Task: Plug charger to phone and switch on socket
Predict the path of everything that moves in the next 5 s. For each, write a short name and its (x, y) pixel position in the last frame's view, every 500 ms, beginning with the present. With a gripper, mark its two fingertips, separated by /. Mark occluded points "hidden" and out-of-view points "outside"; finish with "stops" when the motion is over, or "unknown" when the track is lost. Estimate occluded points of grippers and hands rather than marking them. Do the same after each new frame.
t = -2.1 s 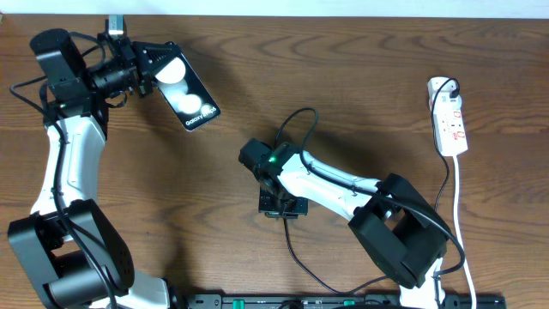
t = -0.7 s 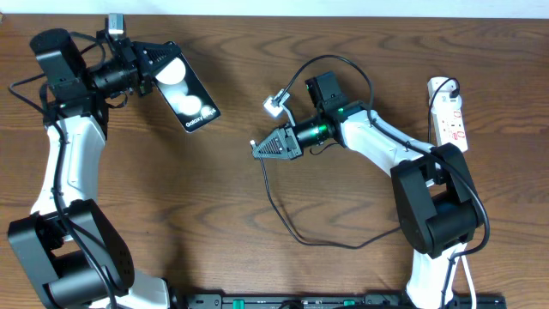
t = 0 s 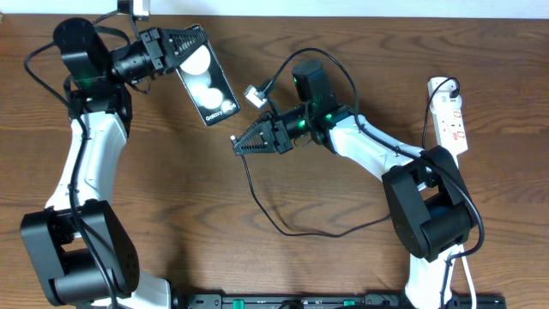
black charger cable: (364, 226) (359, 219) (355, 215) (354, 214) (353, 213) (353, 213) (352, 212) (352, 212) (351, 211) (350, 210) (347, 209)
robot's right gripper: (236, 149)/(236, 149) (232, 140)/(232, 140) (230, 136)/(230, 136) (229, 134)/(229, 134) (229, 132)/(229, 132) (227, 134)/(227, 134) (227, 134)/(227, 134) (227, 133)/(227, 133) (225, 130)/(225, 130) (223, 128)/(223, 128) (223, 127)/(221, 118)

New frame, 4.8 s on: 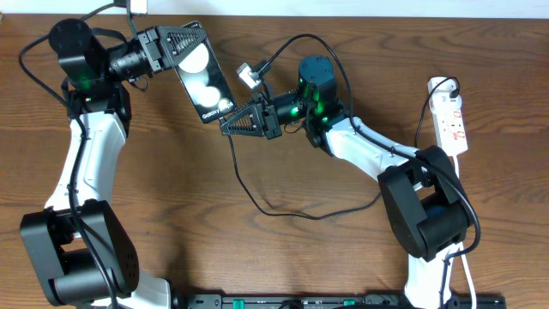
black Galaxy phone: (203, 72) (189, 76) (184, 79) (205, 106) (242, 143) (248, 155) (246, 160) (241, 160) (230, 160) stops
black charger cable: (350, 210) (343, 206) (343, 205) (362, 209) (384, 229) (389, 236) (390, 238) stops
robot's left gripper: (205, 35)/(206, 35) (189, 37)/(189, 37) (180, 40)/(180, 40) (202, 69)/(202, 68) (253, 117)/(254, 116) (257, 137)/(258, 136) (252, 137)/(269, 127) (231, 141)/(255, 130) (209, 147)/(240, 134) (206, 147)/(237, 134) (203, 148)/(235, 135)
robot's right gripper: (223, 128)/(223, 128) (223, 129)/(221, 114) (239, 123)/(253, 126) (276, 120)/(308, 120) (293, 112)/(331, 110) stops

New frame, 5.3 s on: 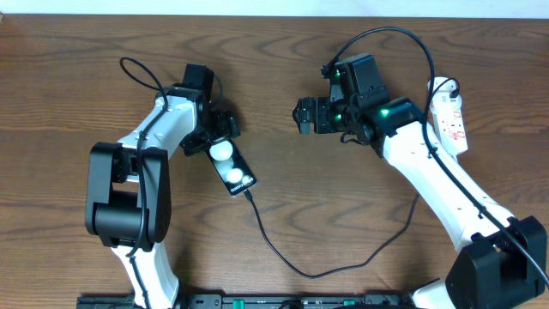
robot's left gripper: (202, 148)/(234, 135) (195, 136)/(229, 128) (167, 94)/(211, 89) stops
robot's right gripper: (295, 114)/(333, 112) (295, 114)/(333, 112) (295, 115)/(333, 113) (342, 109)/(385, 108) (480, 88)/(528, 102) (487, 102)/(524, 114) (446, 99)/(476, 101) (445, 97)/(477, 100) (436, 109)/(467, 115) (434, 106)/(465, 112) (427, 103)/(459, 108)

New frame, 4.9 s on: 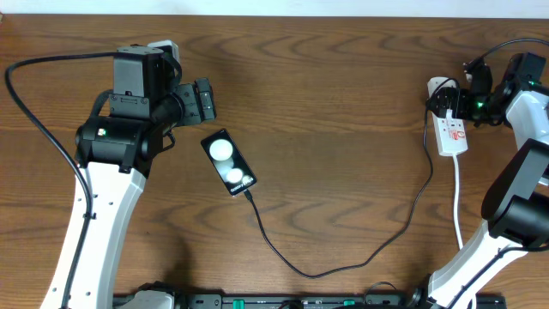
robot's right gripper: (428, 103)/(459, 107) (426, 105)/(456, 110) (424, 104)/(454, 110) (424, 104)/(454, 110) (430, 107)/(458, 115) (429, 106)/(456, 115) (428, 106)/(456, 114) (426, 104)/(454, 113) (433, 112)/(463, 124) (475, 101)/(512, 116) (487, 80)/(530, 92)

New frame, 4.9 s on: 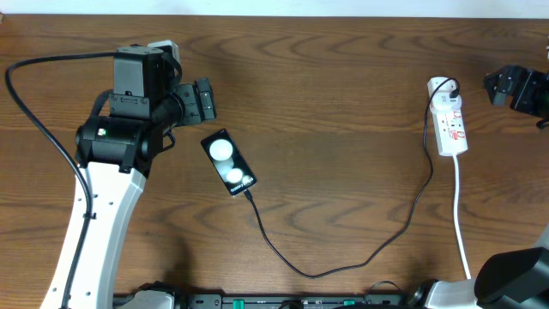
robot's left gripper: (167, 95)/(211, 90) (167, 95)/(211, 90) (161, 104)/(205, 99) (151, 124)/(195, 123) (140, 155)/(186, 157) (151, 174)/(194, 176) stops
robot's right gripper: (487, 79)/(530, 91) (487, 80)/(530, 92) (487, 80)/(530, 92) (486, 80)/(529, 92) (486, 80)/(529, 92) (486, 80)/(529, 92) (486, 80)/(529, 92) (486, 80)/(529, 92) (486, 80)/(529, 92) (492, 83)/(537, 95) (506, 79)/outside

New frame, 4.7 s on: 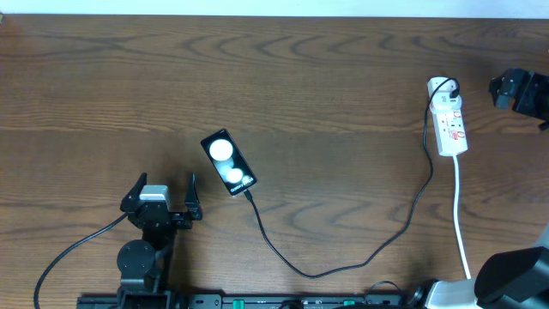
robot's right gripper: (494, 84)/(540, 96) (512, 77)/outside (479, 59)/(538, 58) (412, 109)/(468, 95) (387, 165)/(434, 152) (383, 179)/(429, 168) (396, 177)/(444, 173) (406, 173)/(454, 177) stops

